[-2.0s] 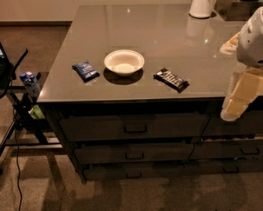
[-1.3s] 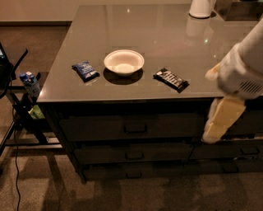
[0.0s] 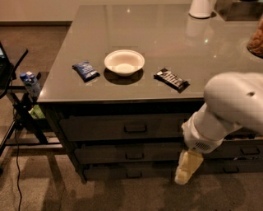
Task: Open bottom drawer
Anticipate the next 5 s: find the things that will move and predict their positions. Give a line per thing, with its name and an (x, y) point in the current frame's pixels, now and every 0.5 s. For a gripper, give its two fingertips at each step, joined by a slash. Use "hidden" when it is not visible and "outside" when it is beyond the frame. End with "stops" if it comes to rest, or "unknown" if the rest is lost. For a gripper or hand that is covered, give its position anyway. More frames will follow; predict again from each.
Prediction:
robot gripper with yellow fingers: (183, 126)/(180, 182) (180, 135)/(174, 187) (174, 148)/(168, 198) (169, 157)/(163, 204) (166, 163)/(160, 208) (164, 169)/(156, 209) (161, 172)/(153, 209) (160, 174)/(151, 209) (157, 175)/(147, 209) (155, 175)/(145, 209) (147, 176)/(139, 209)

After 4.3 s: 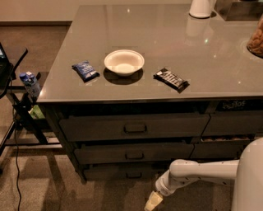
robot gripper with yellow fingers: (157, 175)/(147, 209) (150, 175)/(141, 209) (146, 175)/(138, 209) (142, 173)/(134, 207) (138, 173)/(131, 205) (136, 174)/(128, 205) (132, 174)/(125, 204) (132, 175)/(124, 205) (130, 175)/(124, 207) (130, 177)/(125, 209) (131, 178)/(125, 209)

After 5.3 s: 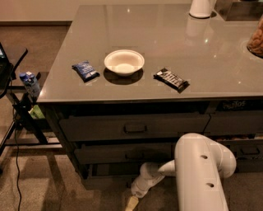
robot gripper with yellow fingers: (132, 183)/(127, 209) (133, 184)/(128, 209) (134, 186)/(129, 209) (139, 190)/(132, 209) (141, 201)/(134, 209) (141, 190)/(134, 209) (142, 179)/(134, 209) (141, 176)/(134, 209) (139, 174)/(132, 206) (138, 175)/(132, 207) (137, 176)/(131, 207)

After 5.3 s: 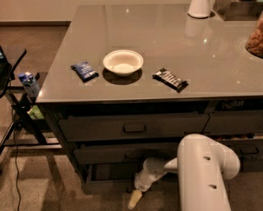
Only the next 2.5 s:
dark gray drawer with black handle: (133, 178) (134, 181) (134, 184) (135, 185) (135, 187) (135, 189)
robot gripper with yellow fingers: (136, 176)/(130, 208) (138, 181)/(133, 209) (141, 186)/(135, 209) (141, 188)/(136, 209) (142, 191)/(138, 209) (143, 196)/(140, 209)

